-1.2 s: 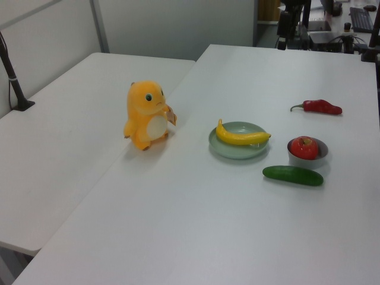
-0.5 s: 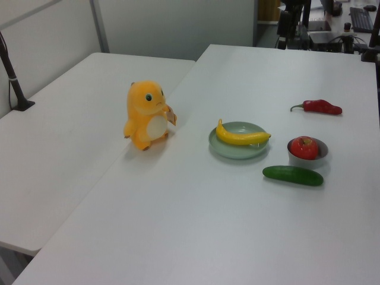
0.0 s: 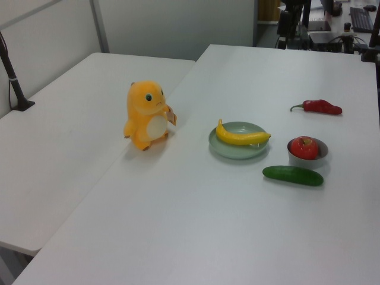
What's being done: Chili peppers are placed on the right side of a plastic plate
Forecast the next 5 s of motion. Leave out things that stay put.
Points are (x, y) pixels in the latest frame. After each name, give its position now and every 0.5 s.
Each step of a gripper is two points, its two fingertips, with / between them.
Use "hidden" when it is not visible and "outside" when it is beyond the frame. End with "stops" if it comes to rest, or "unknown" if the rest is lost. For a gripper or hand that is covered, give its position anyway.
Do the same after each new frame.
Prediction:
red chili pepper: (319, 107) (319, 107) (319, 107) (319, 107) (319, 107) (319, 107) (319, 107) (319, 107) (318, 104) (313, 98) (287, 75)
gripper: (290, 39)/(281, 49) (290, 39)/(281, 49) (289, 40)/(282, 50) (292, 34)/(288, 44) (302, 35)/(298, 44) (304, 59)/(301, 69) (311, 83)/(308, 94) (317, 97)/(315, 108) (320, 103)/(319, 109) (314, 96)/(313, 101) (287, 74)/(285, 78)

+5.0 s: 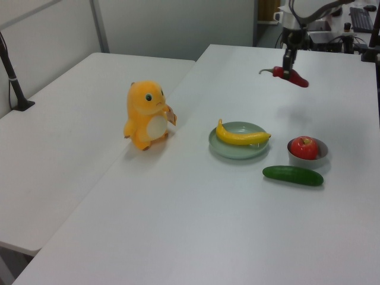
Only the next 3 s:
red chili pepper: (287, 75) (258, 90) (247, 112) (245, 117) stops
gripper: (288, 74)/(285, 78) (258, 89)/(256, 93) (248, 111)/(246, 115) (247, 108)/(243, 116) (244, 89)/(238, 99) (274, 33)/(264, 38) (304, 14)/(292, 18)

